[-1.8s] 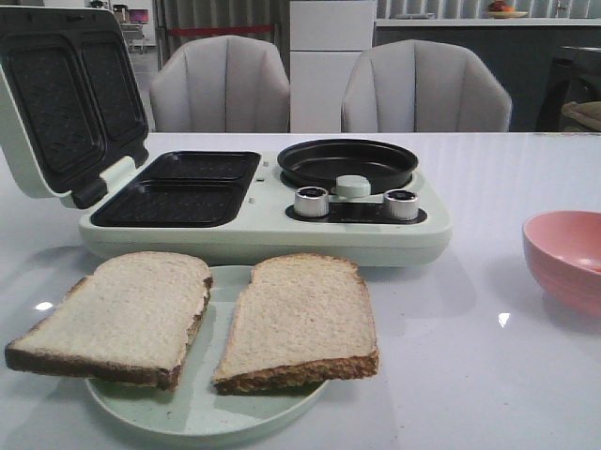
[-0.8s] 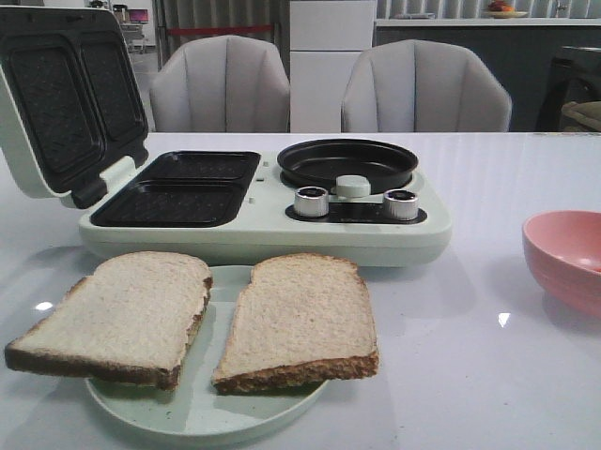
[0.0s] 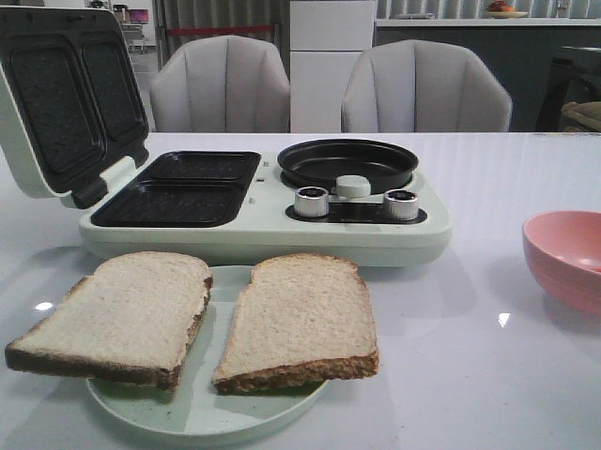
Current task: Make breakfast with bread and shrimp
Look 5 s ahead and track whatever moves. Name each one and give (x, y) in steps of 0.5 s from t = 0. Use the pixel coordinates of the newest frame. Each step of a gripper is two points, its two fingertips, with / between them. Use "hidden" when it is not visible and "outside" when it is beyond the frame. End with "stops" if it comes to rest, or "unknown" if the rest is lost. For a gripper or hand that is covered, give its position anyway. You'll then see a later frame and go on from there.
bread slice with dark crust: (116, 317) (116, 317) (116, 317) (116, 317) (116, 317) (116, 317) (116, 317) (116, 309) (130, 270) (171, 148) (198, 103)
robot's left gripper: outside outside outside outside outside (27, 272)/(19, 372) (58, 292)/(52, 383) (62, 306)/(60, 359) (65, 285)/(66, 315) (44, 85)/(56, 118) (104, 44)/(113, 68)

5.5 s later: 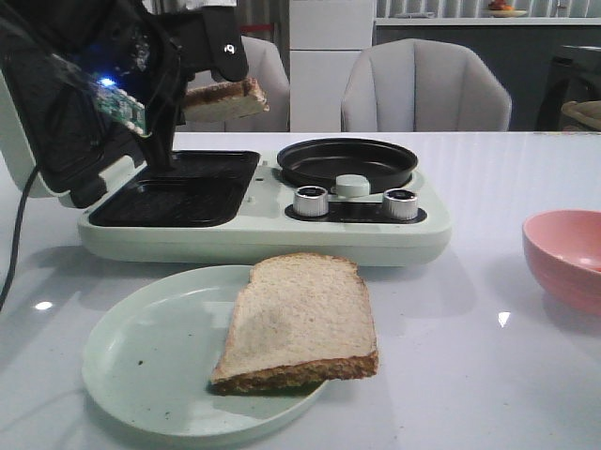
bread slice with dark crust: (218, 101) (213, 129) (211, 149) (208, 154) stops
bread slice with golden crust: (299, 322) (299, 322) (299, 322) (299, 322) (299, 322) (299, 322) (299, 322) (299, 322) (296, 322) (290, 324) (284, 325)
robot's left gripper: (166, 64)/(173, 82) (171, 94)/(178, 111) (167, 90)/(182, 127) (139, 64)/(155, 105) (76, 34)/(117, 81) outside outside stops
robot's right gripper: outside outside outside outside outside outside outside outside (410, 267)/(475, 304) (331, 296)/(386, 328) (325, 312)/(349, 326)

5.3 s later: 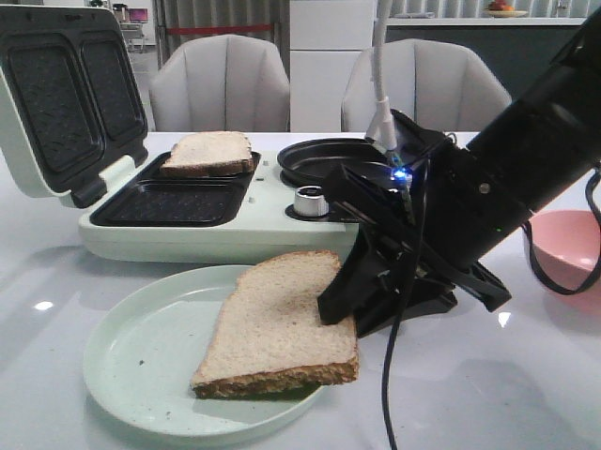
bread slice with golden crust: (281, 326) (276, 244) (237, 120) (169, 108) (170, 171) (180, 194) stops
robot's right gripper: (325, 312)/(349, 326) (318, 208)/(340, 224) (263, 62)/(286, 84) (196, 92)/(215, 108) (185, 138)/(222, 166) (197, 128)/(239, 156) (330, 27)/(385, 36) (550, 72)/outside outside outside outside

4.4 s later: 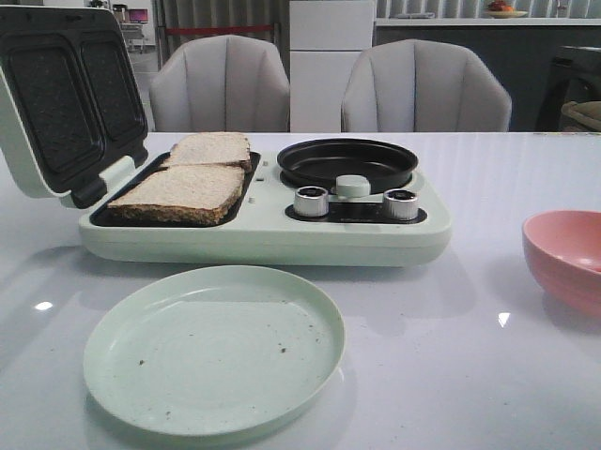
mint green sandwich maker lid: (69, 103) (69, 103) (69, 103) (69, 103) (69, 103) (70, 101) (82, 99) (125, 131) (169, 163) (177, 169) (177, 169)
robot's left gripper: outside outside outside outside outside outside (20, 20)/(28, 12) (81, 10)/(90, 2) outside outside outside

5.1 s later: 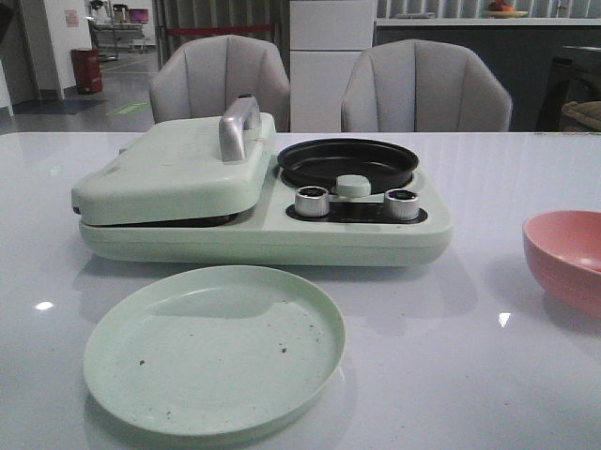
pink bowl: (595, 261) (595, 261) (595, 261) (595, 261) (594, 260) (580, 238) (536, 162) (452, 51) (395, 3) (388, 2) (409, 1)
shrimp: hidden hidden hidden hidden hidden hidden (512, 171) (430, 84) (384, 49) (358, 82) (338, 125)
shrimp: hidden hidden hidden hidden hidden hidden (554, 168) (467, 83) (406, 40) (376, 70) (362, 119)

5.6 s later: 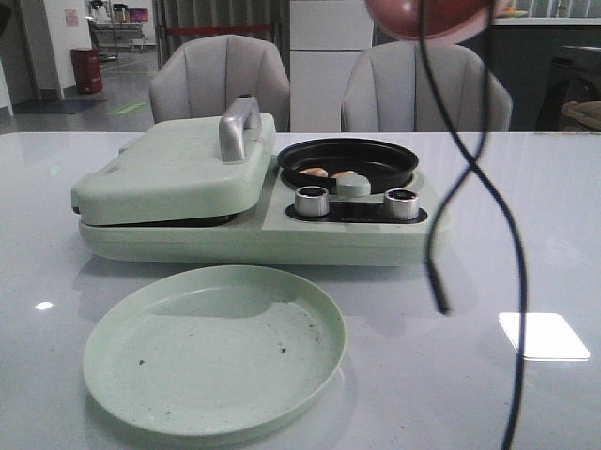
pink bowl: (433, 0) (599, 121) (597, 236) (592, 263) stops
robot's right gripper: outside outside outside outside (598, 106)/outside outside outside stops

